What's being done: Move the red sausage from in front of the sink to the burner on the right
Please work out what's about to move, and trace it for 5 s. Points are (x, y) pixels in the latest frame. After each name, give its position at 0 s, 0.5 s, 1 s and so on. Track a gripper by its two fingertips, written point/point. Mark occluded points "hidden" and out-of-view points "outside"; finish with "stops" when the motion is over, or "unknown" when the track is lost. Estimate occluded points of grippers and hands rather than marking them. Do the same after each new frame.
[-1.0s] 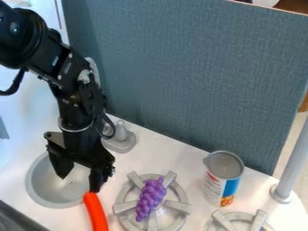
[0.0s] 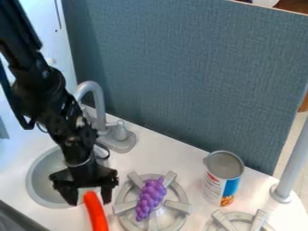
red sausage: (97, 215) (96, 207) (95, 199) (94, 192) (133, 203) (181, 220) (210, 229) hidden hidden hidden (253, 229)
black robot gripper: (74, 205)/(107, 204) (78, 198)/(108, 199) (83, 191)/(109, 194) (87, 184)/(110, 190) outside outside outside outside outside outside (206, 215)/(242, 229)

